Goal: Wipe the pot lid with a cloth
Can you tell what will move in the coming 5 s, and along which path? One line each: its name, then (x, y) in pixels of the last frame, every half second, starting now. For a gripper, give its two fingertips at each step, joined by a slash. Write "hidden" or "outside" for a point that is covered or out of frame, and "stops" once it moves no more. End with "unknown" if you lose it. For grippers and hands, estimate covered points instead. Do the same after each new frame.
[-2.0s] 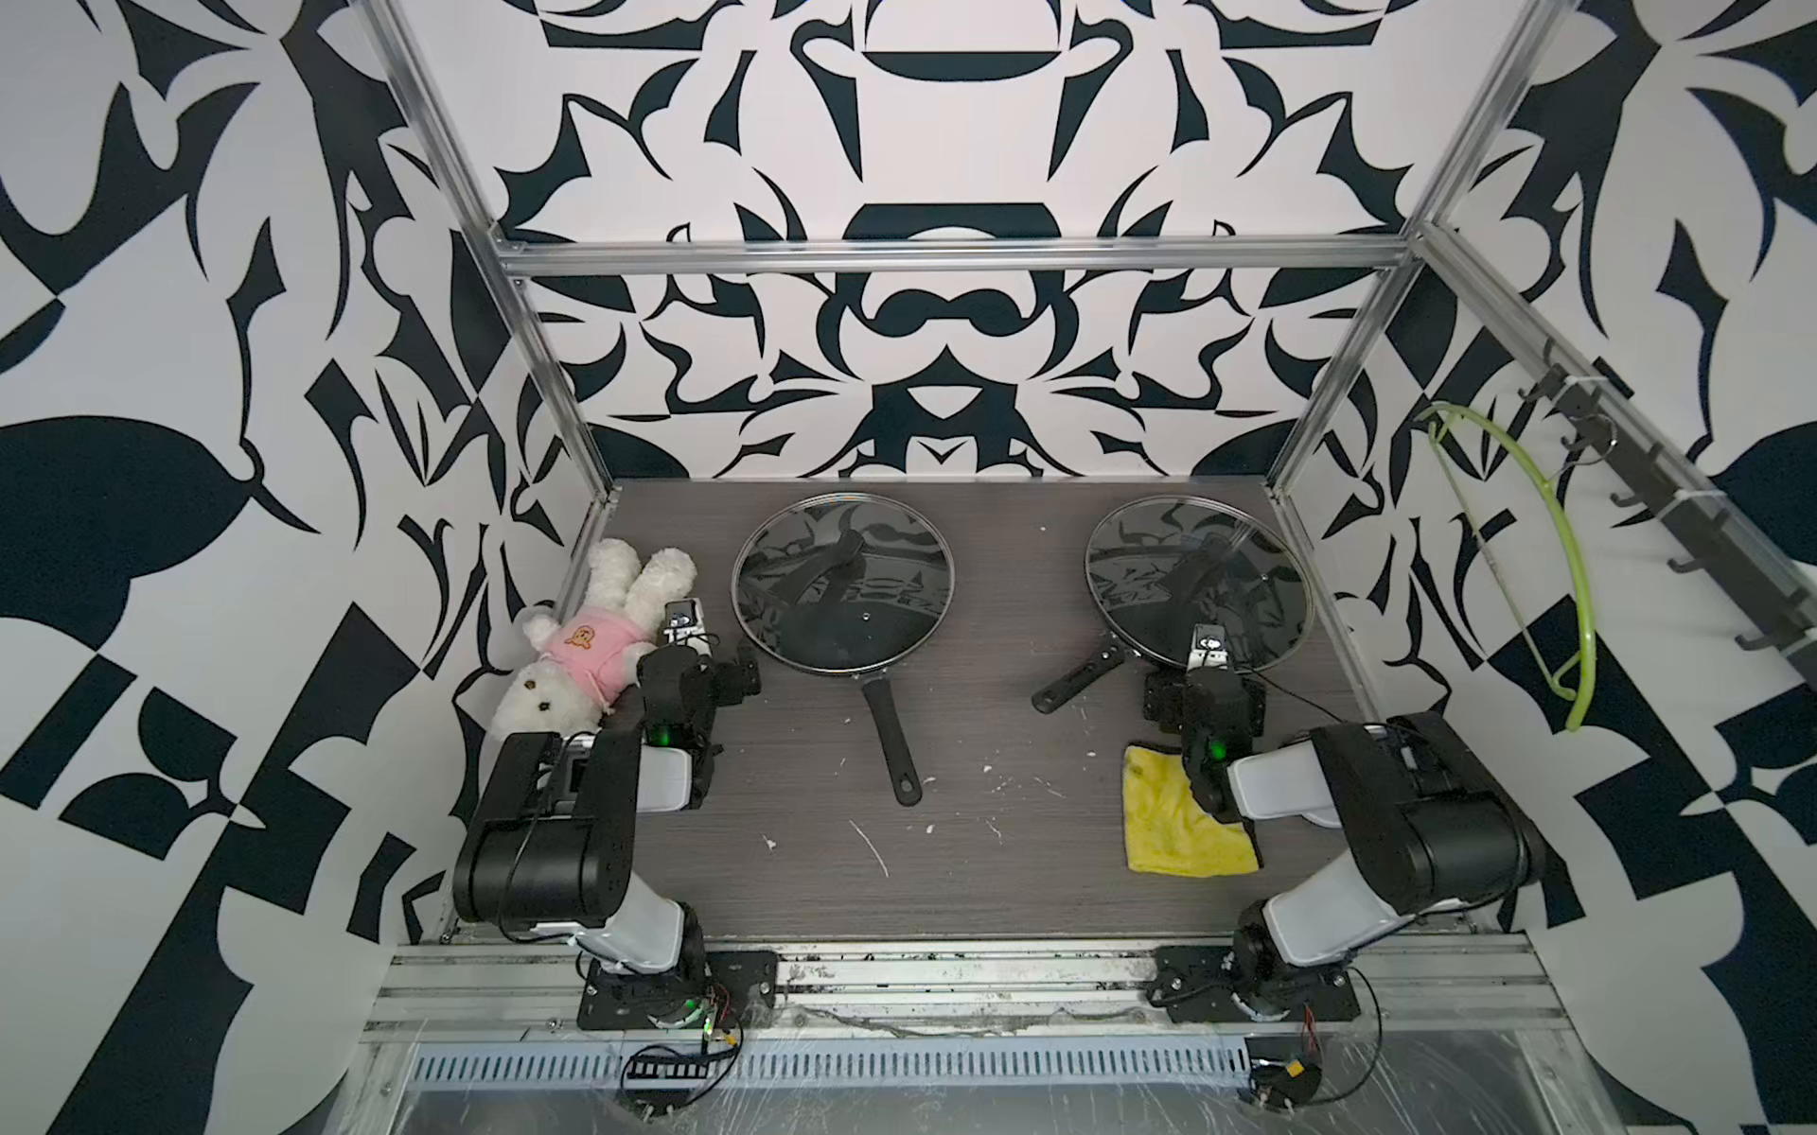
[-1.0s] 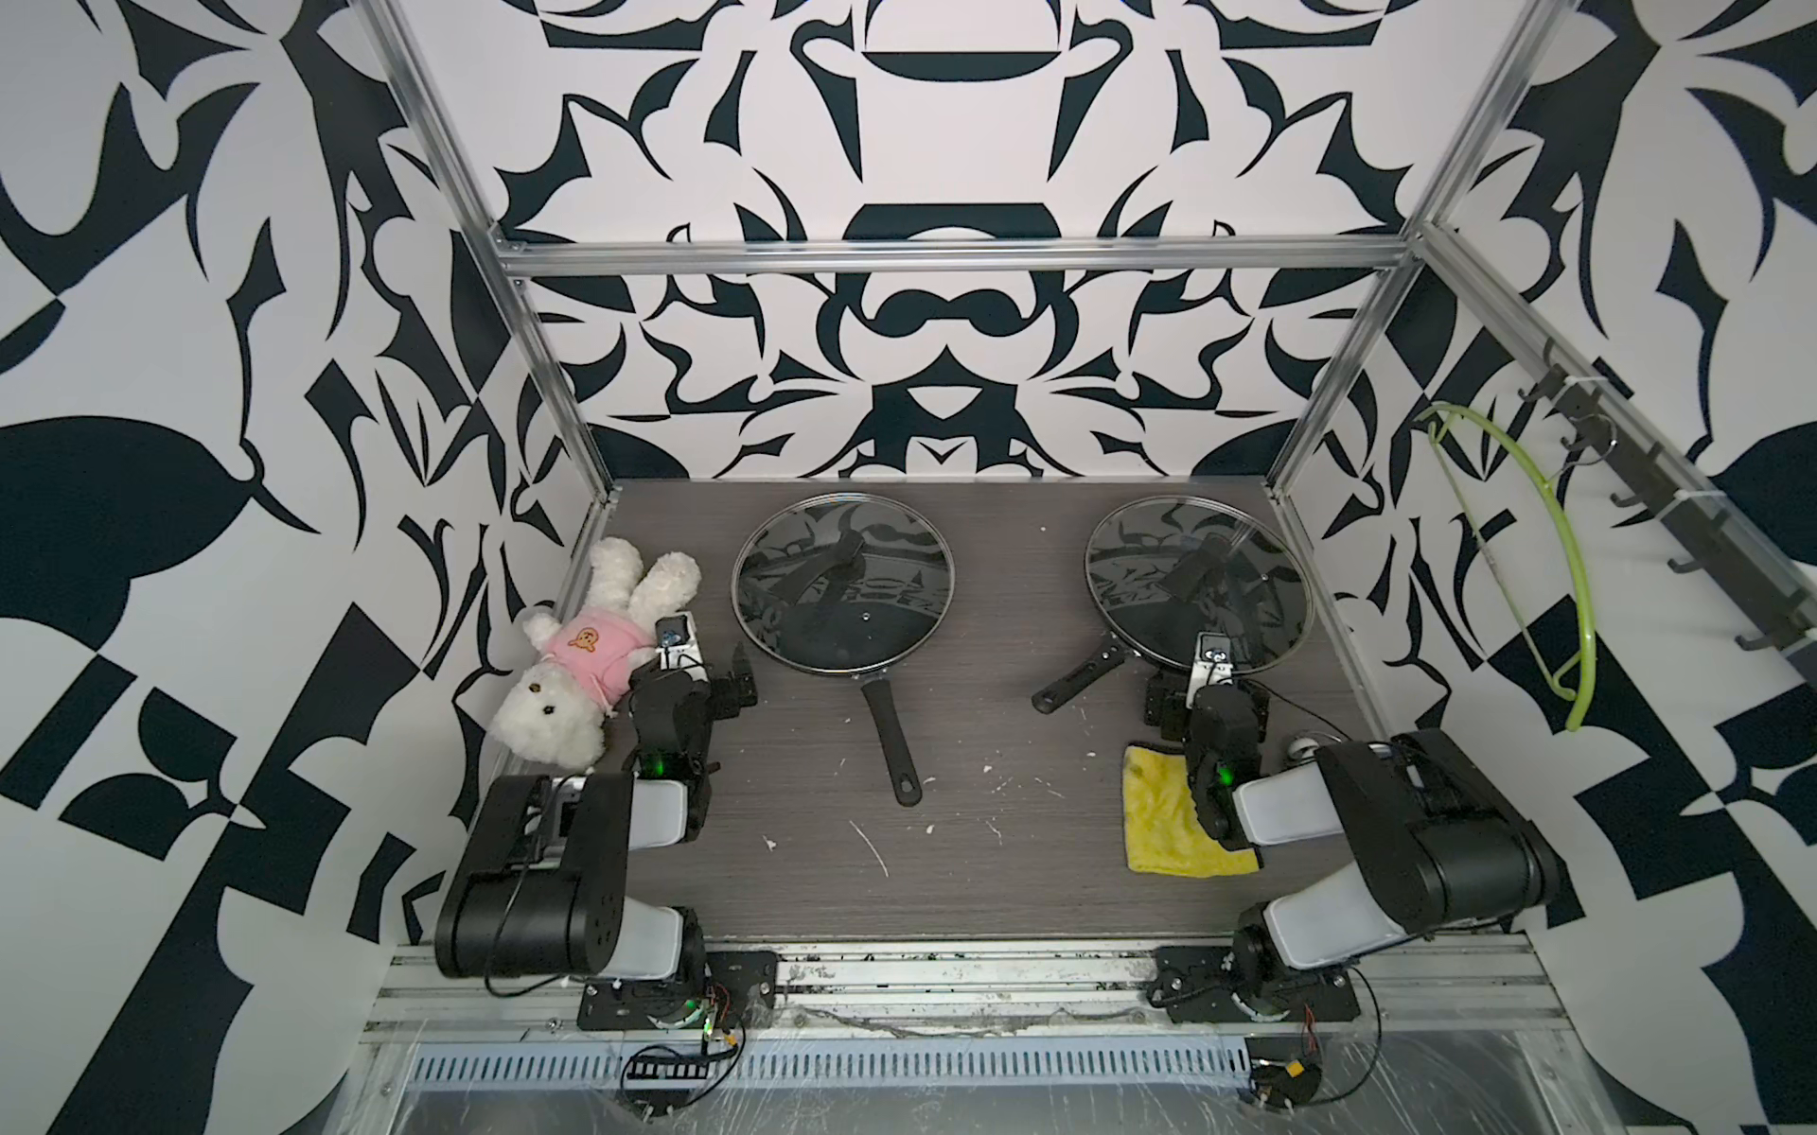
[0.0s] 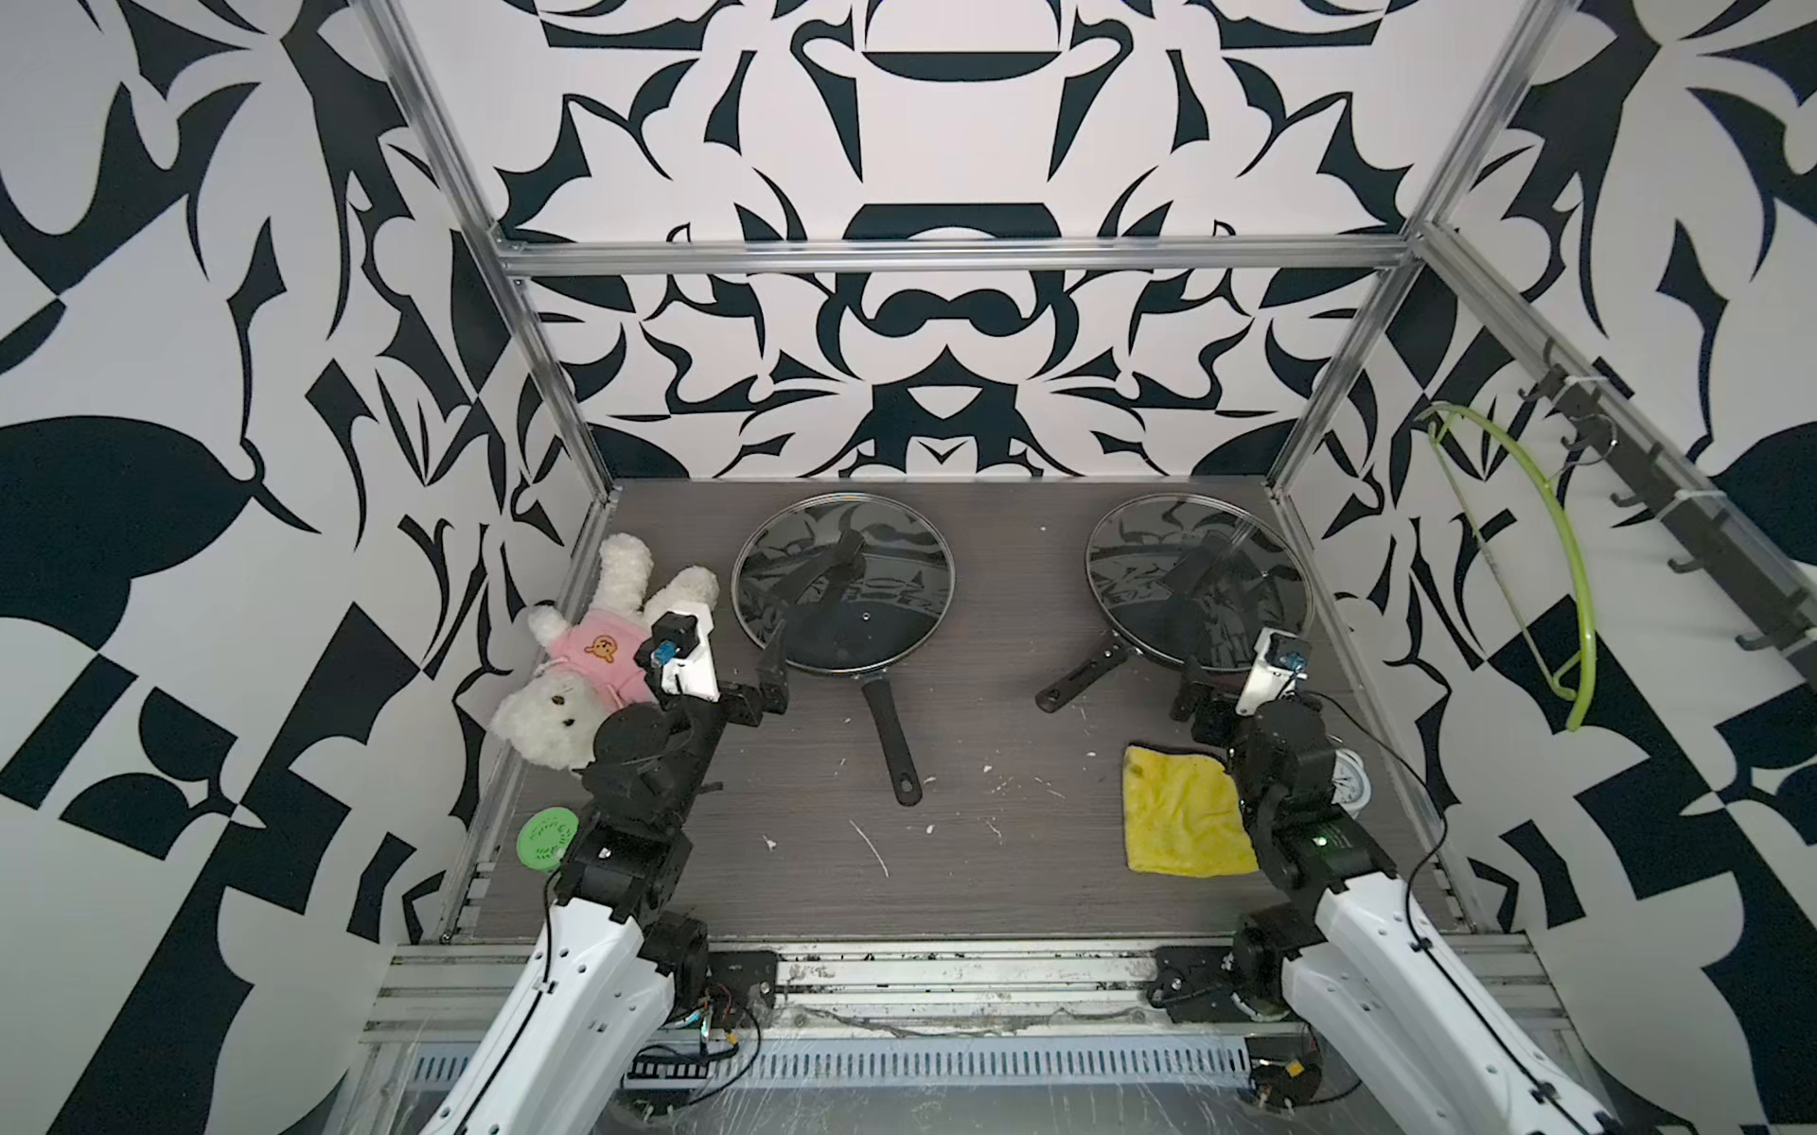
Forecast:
left gripper: (687, 616)/(786, 624) (776, 570)/(829, 589) (829, 546)/(856, 569) (823, 554)/(853, 573) (824, 560)/(848, 573) (829, 562)/(843, 573) (831, 557)/(844, 569) (835, 538)/(847, 553) (823, 538)/(834, 555) (809, 558)/(821, 575) (819, 556)/(829, 573)
right gripper: (1184, 655)/(1275, 658) (1143, 686)/(1230, 683) (1119, 702)/(1204, 698) (1119, 697)/(1204, 695) (1120, 695)/(1206, 692) (1116, 691)/(1204, 688) (1123, 687)/(1207, 682) (1138, 710)/(1209, 695) (1135, 765)/(1205, 735) (1137, 784)/(1183, 767) (1156, 772)/(1175, 763)

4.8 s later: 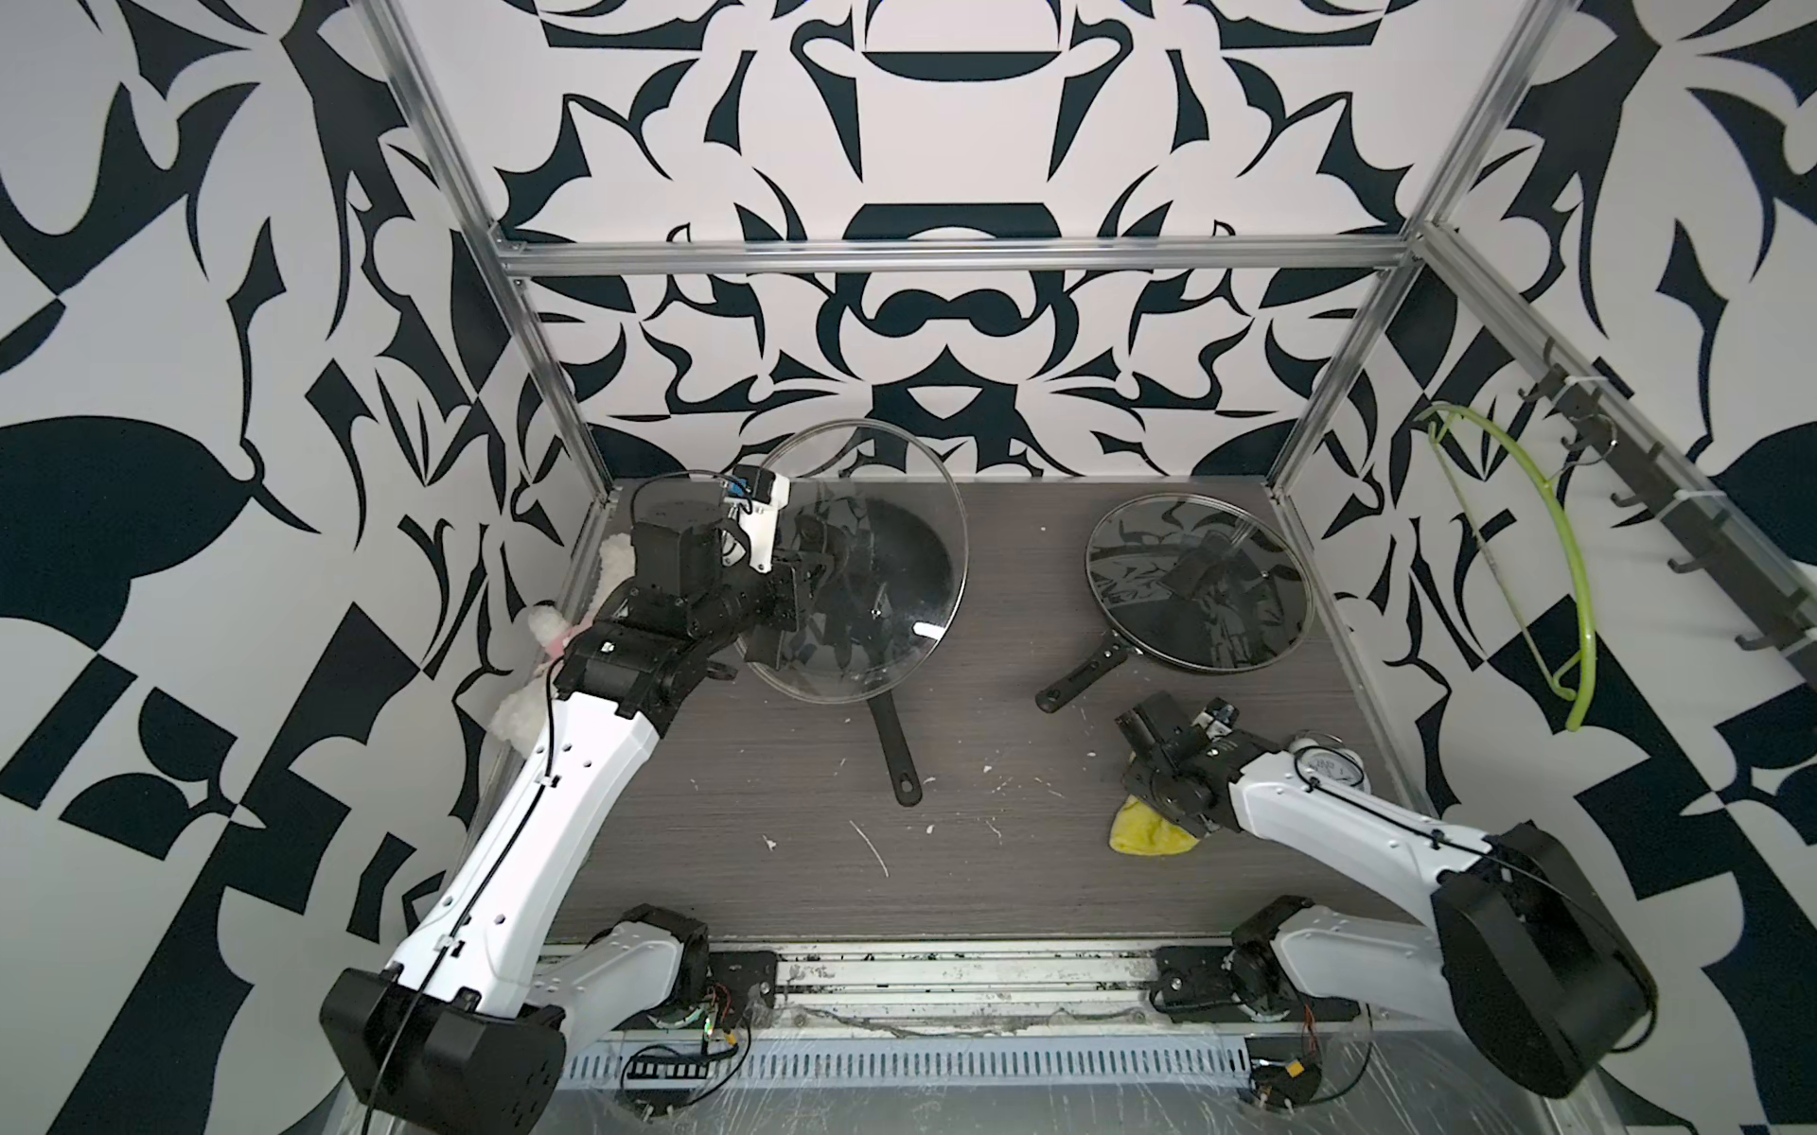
glass pot lid: (852, 559) (874, 563) (911, 548) (945, 519) (960, 502) (960, 492) (957, 484) (954, 474) (959, 458) (952, 433) (948, 434)
yellow cloth: (1161, 803) (1190, 791) (1214, 718) (1118, 634) (1000, 598) (975, 544) (973, 483) (980, 420) (990, 436) (980, 501) (958, 516)
left gripper: (809, 556)/(821, 573) (834, 556)/(841, 573) (873, 533)/(877, 550) (906, 509)/(908, 526) (923, 491)/(925, 508) (922, 482)/(926, 499) (918, 474)/(922, 491) (914, 465)/(920, 482) (917, 455)/(922, 472) (912, 441)/(917, 458) (906, 440)/(912, 457)
right gripper: (1144, 780)/(1164, 772) (1175, 760)/(1192, 750) (1197, 690)/(1214, 679) (1112, 613)/(1127, 602) (988, 583)/(1000, 571) (961, 533)/(972, 520) (959, 475)/(970, 461) (965, 411)/(977, 397) (981, 422)/(993, 411) (966, 486)/(975, 475) (941, 507)/(953, 495)

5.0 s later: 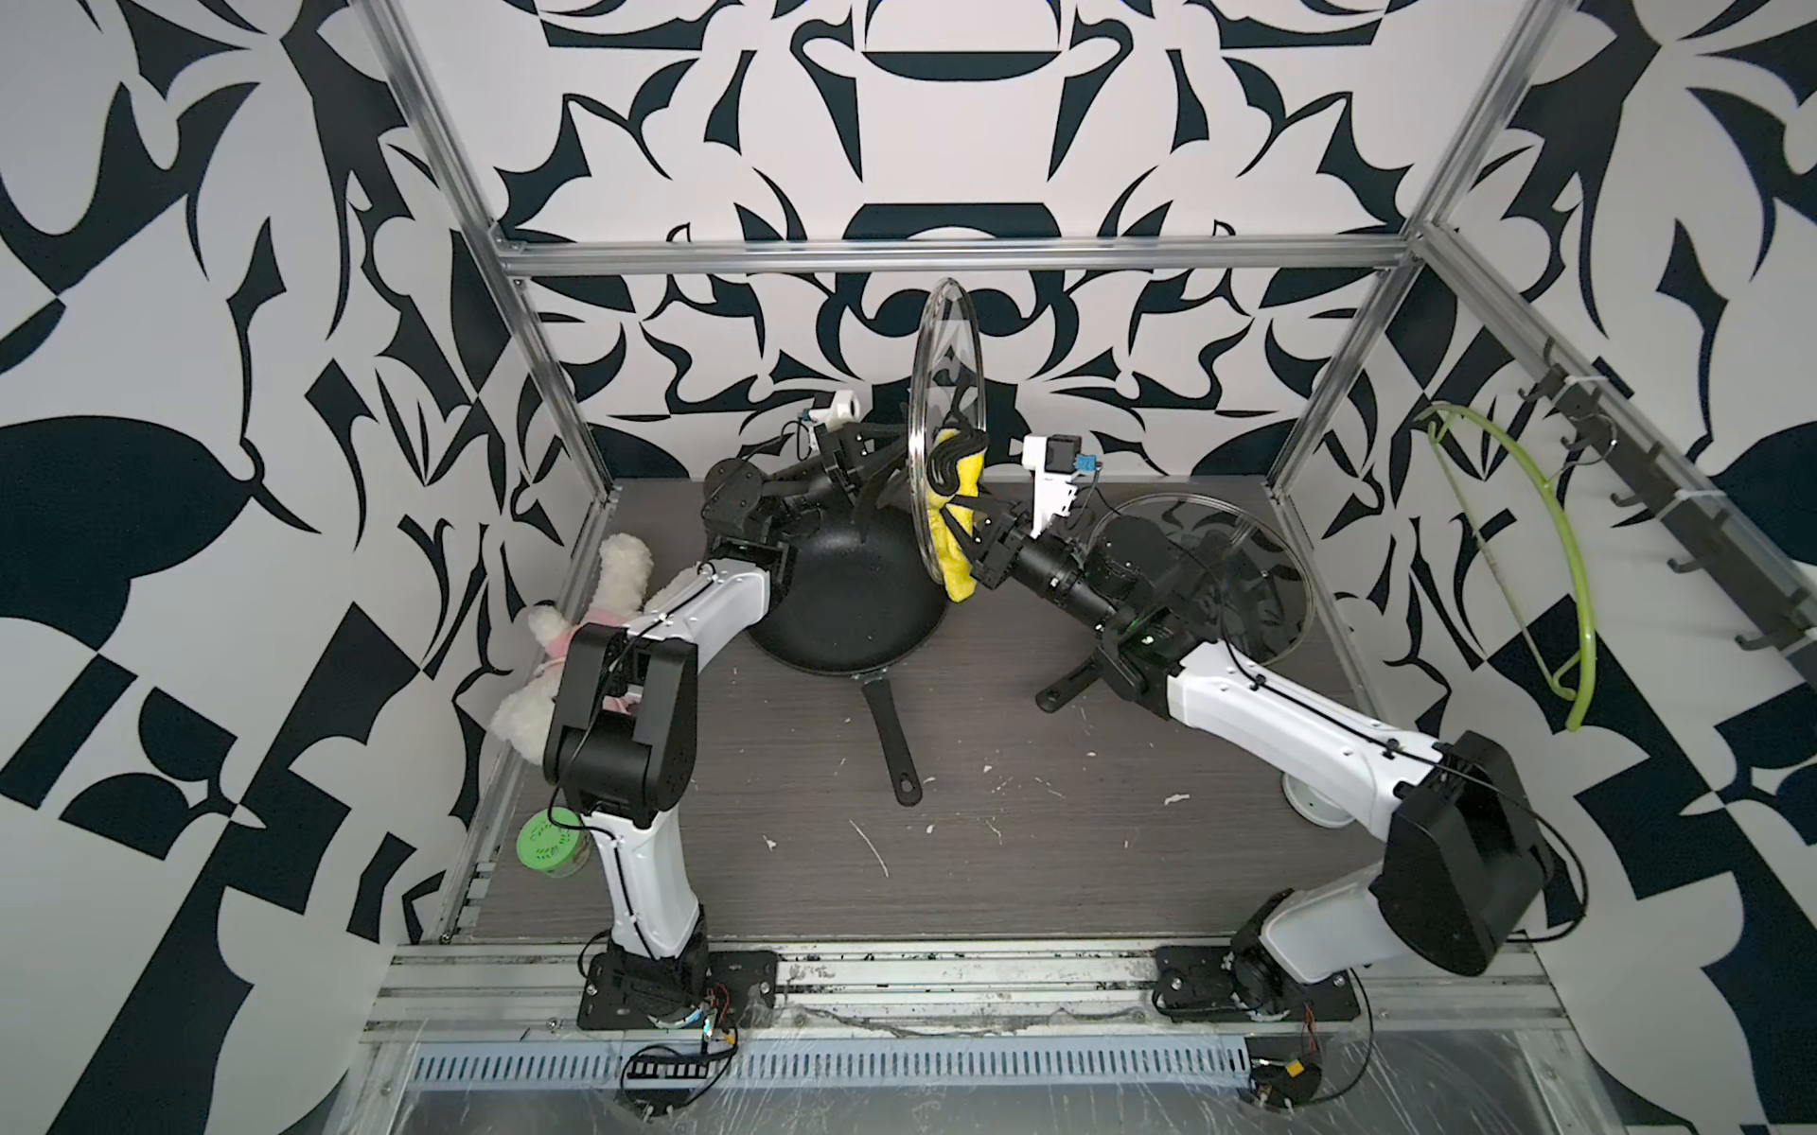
yellow cloth: (957, 516) (964, 439) (975, 421) (985, 487) (977, 482) (967, 449) (972, 416) (994, 445) (985, 507) (966, 528) (962, 460)
right gripper: (940, 508)/(951, 497) (949, 430)/(960, 419) (963, 410)/(974, 398) (973, 472)/(983, 460) (961, 471)/(971, 459) (949, 443)/(959, 430) (955, 409)/(966, 396) (981, 431)/(993, 420) (970, 495)/(981, 483) (949, 520)/(961, 507) (944, 458)/(956, 443)

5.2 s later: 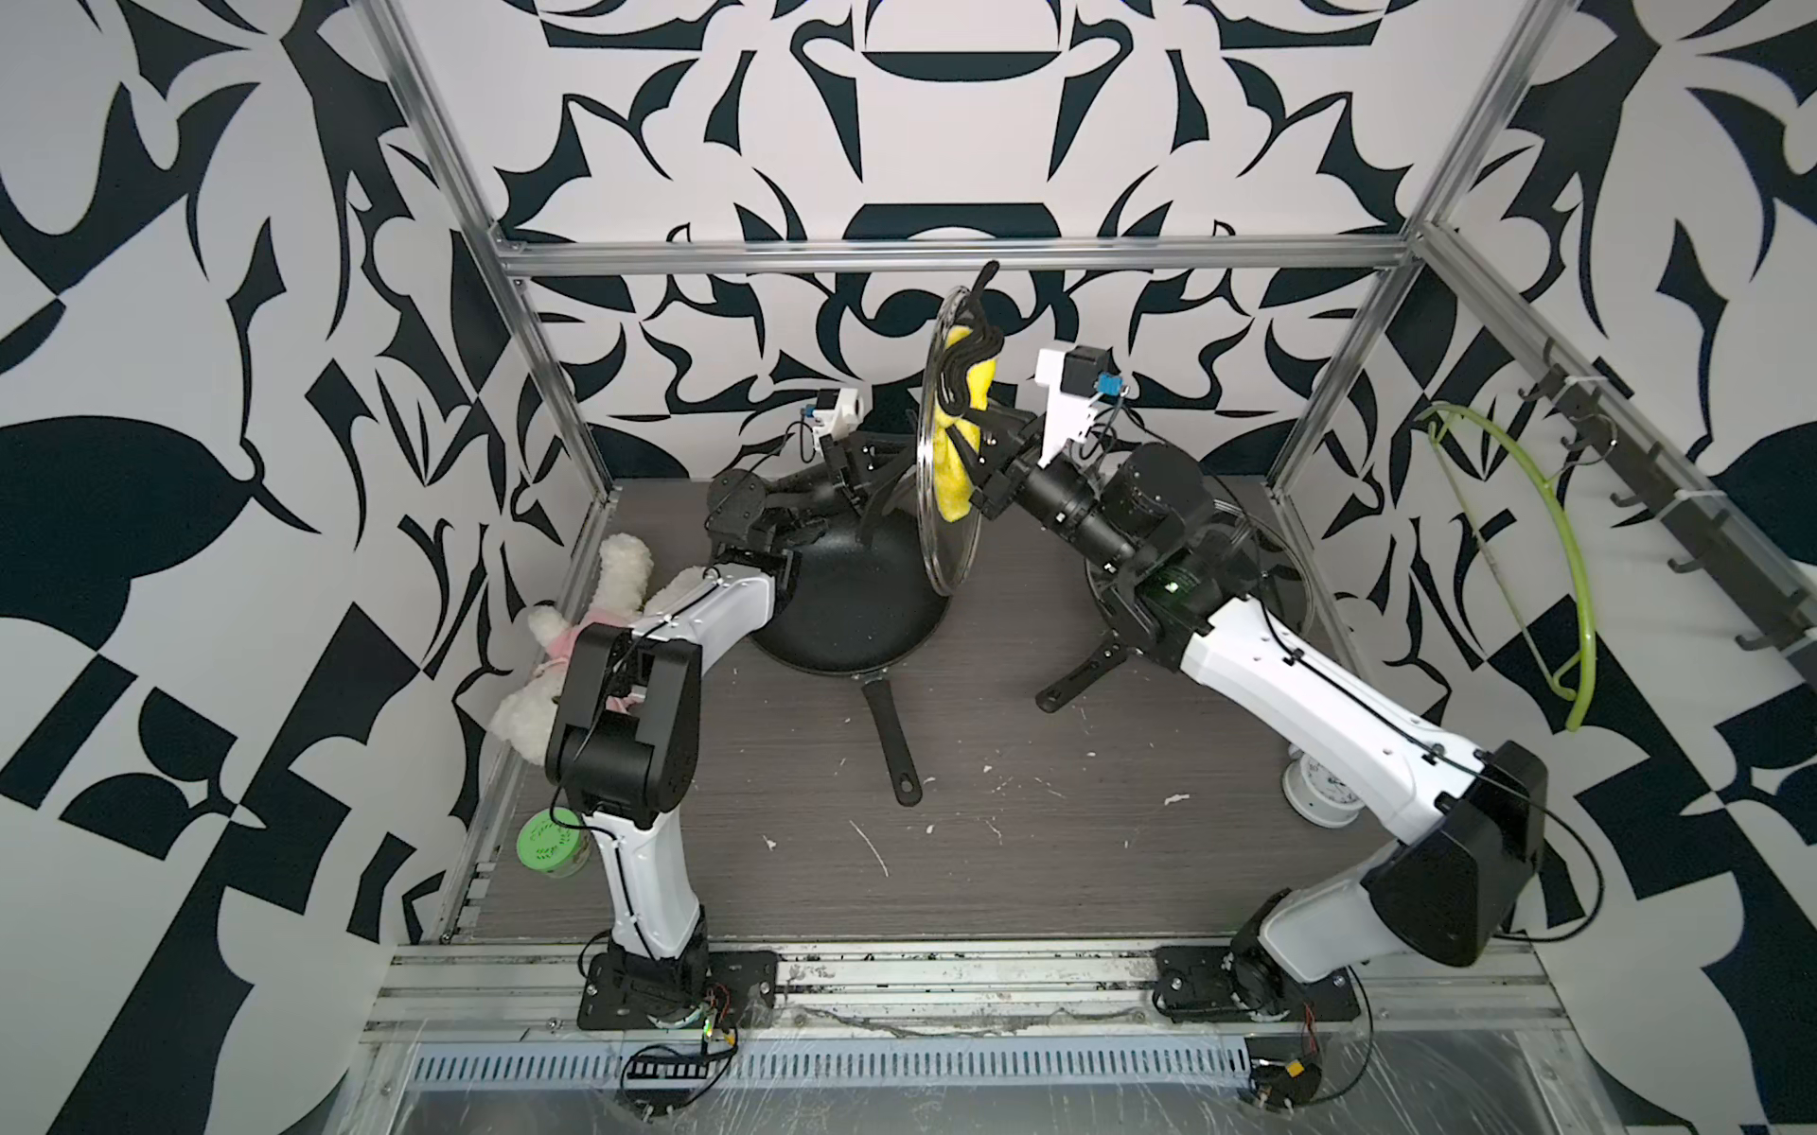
glass pot lid: (954, 440) (960, 448) (965, 451) (956, 445) (927, 452) (931, 483) (937, 503) (946, 523) (972, 553) (968, 558) (941, 527)
yellow cloth: (962, 426) (985, 409) (991, 488) (1065, 488) (1095, 517) (1017, 522) (970, 515) (969, 472) (919, 456) (904, 482) (965, 507)
left gripper: (911, 445)/(917, 463) (920, 448)/(926, 465) (926, 448)/(931, 465) (920, 447)/(927, 463) (893, 453)/(905, 467) (901, 491)/(914, 503) (907, 515)/(922, 526) (920, 534)/(935, 547) (944, 550)/(949, 570) (945, 557)/(947, 576) (917, 533)/(927, 546)
right gripper: (945, 426)/(957, 411) (968, 406)/(980, 392) (977, 477)/(988, 465) (1052, 476)/(1065, 464) (1081, 504)/(1095, 493) (1005, 512)/(1021, 502) (958, 506)/(975, 498) (951, 463)/(968, 454) (899, 459)/(913, 447) (883, 481)/(897, 467) (940, 501)/(954, 488)

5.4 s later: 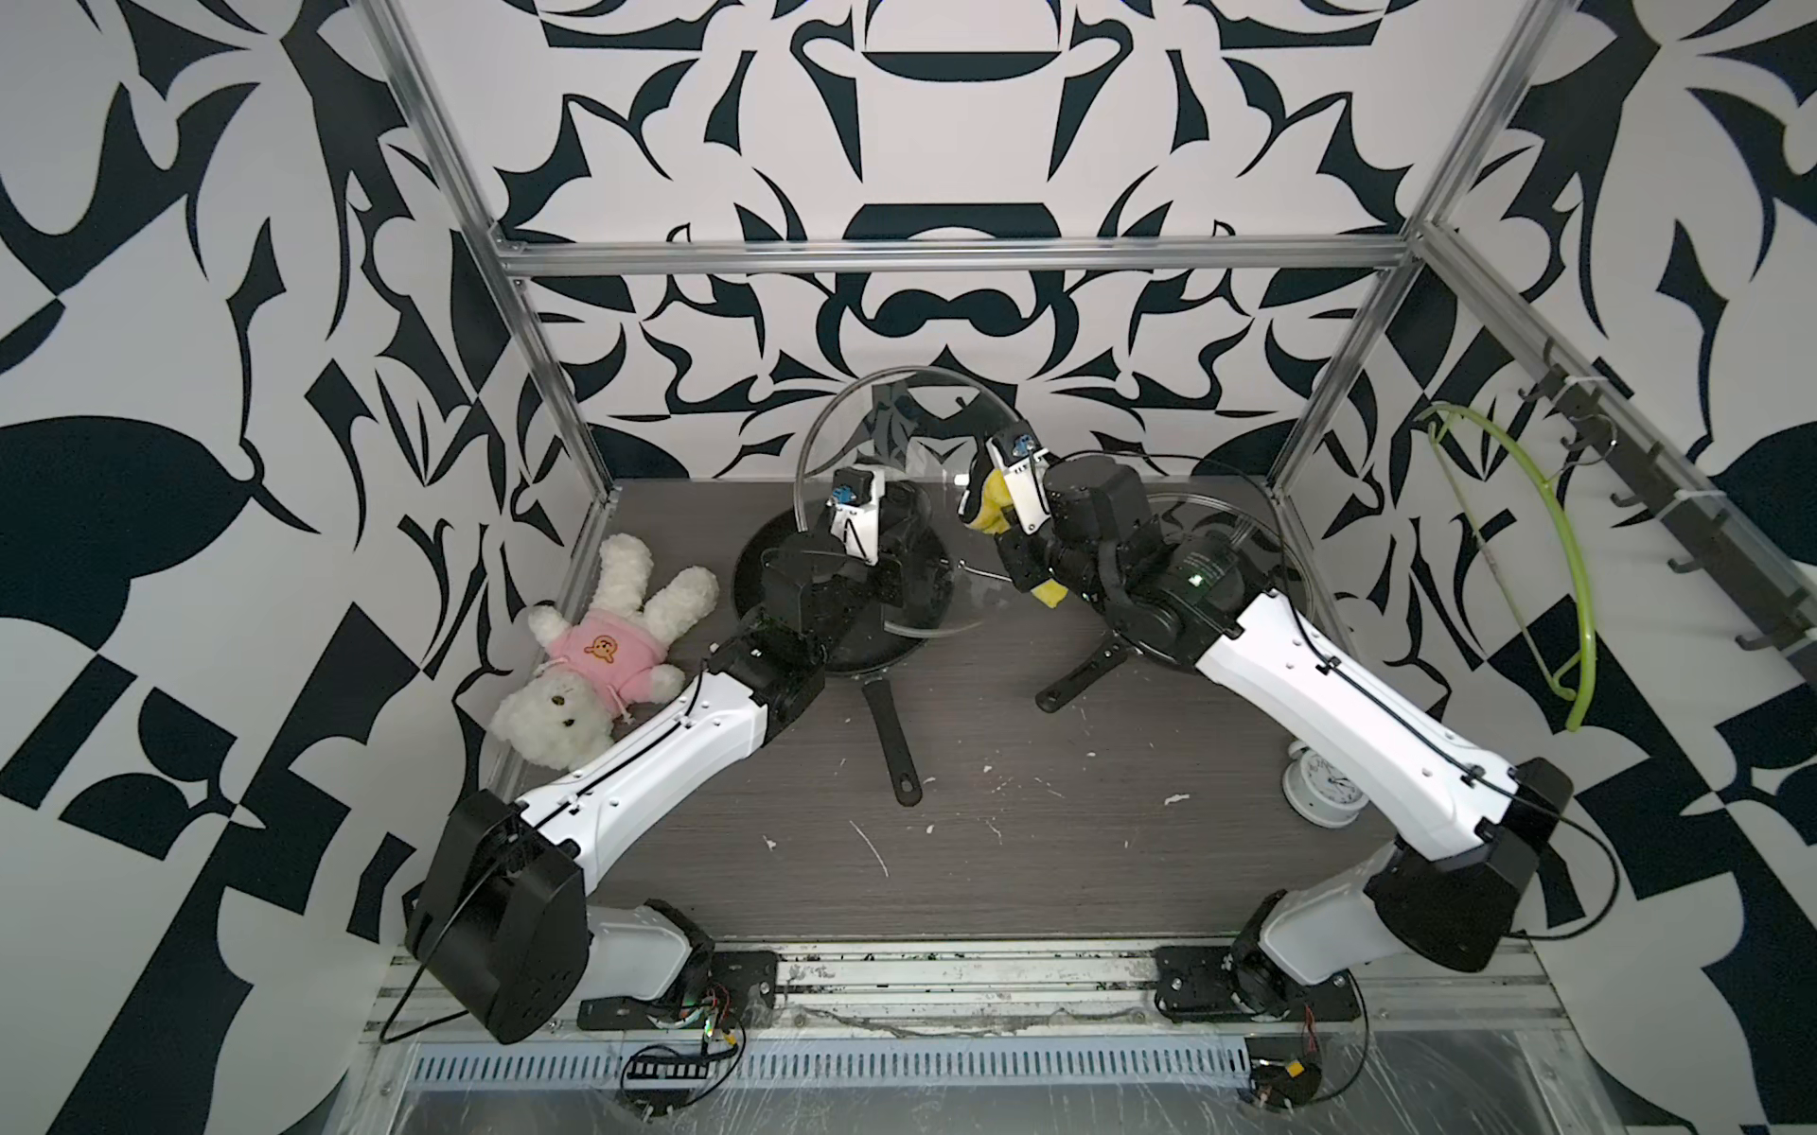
glass pot lid: (920, 502) (921, 477) (936, 472) (957, 494) (982, 533) (985, 539) (957, 497) (937, 488) (873, 502) (832, 516) (843, 533)
yellow cloth: (1014, 528) (975, 577) (996, 543) (995, 498) (955, 478) (948, 490) (991, 551) (1008, 596) (989, 682) (991, 772) (985, 772)
left gripper: (894, 514)/(911, 522) (890, 489)/(907, 497) (908, 485)/(925, 495) (930, 505)/(943, 518) (952, 537)/(959, 554) (954, 542)/(961, 559) (928, 505)/(942, 516) (910, 493)/(927, 501) (855, 504)/(872, 511) (818, 516)/(835, 522) (826, 522)/(843, 528)
right gripper: (985, 516)/(999, 505) (948, 561)/(962, 549) (971, 524)/(985, 512) (971, 484)/(985, 473) (934, 472)/(948, 461) (927, 487)/(941, 475) (967, 540)/(981, 529) (982, 582)/(996, 571) (964, 671)/(976, 658) (962, 763)/(974, 749) (954, 760)/(977, 735)

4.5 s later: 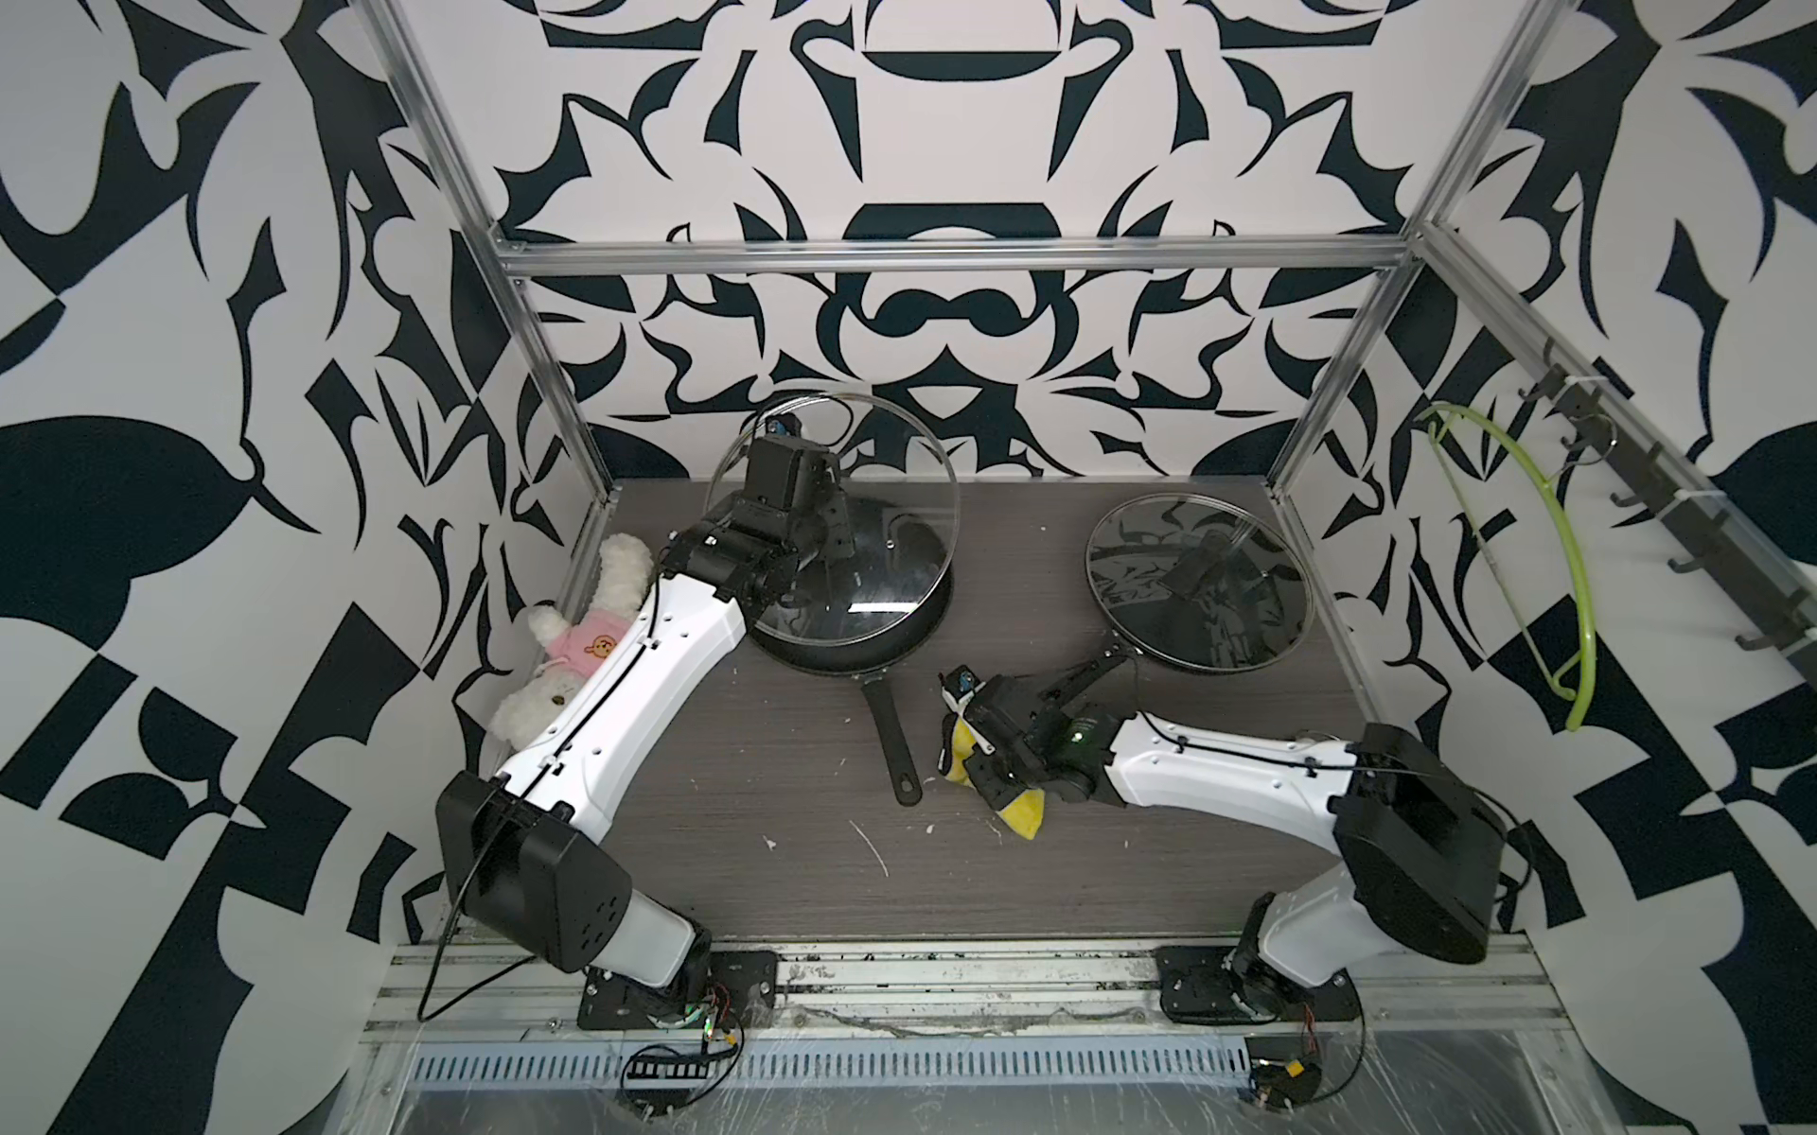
glass pot lid: (832, 516) (843, 533) (840, 562) (846, 582) (855, 579) (850, 580) stops
left gripper: (818, 516)/(835, 522) (826, 522)/(843, 528) (818, 545)/(835, 550) (832, 567)/(849, 570) (840, 565)/(857, 567) (833, 566)/(854, 570) (826, 567)/(850, 572) (818, 562)/(856, 570) (873, 577)/(922, 580) (974, 626)/(1020, 614) (995, 672)/(1043, 653)
right gripper: (962, 763)/(974, 749) (954, 760)/(977, 735) (948, 726)/(994, 698) (980, 681)/(1039, 661) (982, 675)/(1042, 658) (988, 669)/(1049, 654) (994, 663)/(1056, 649) (1026, 640)/(1090, 627) (1098, 594)/(1161, 586) (1163, 560)/(1222, 556) (1169, 569)/(1223, 563)

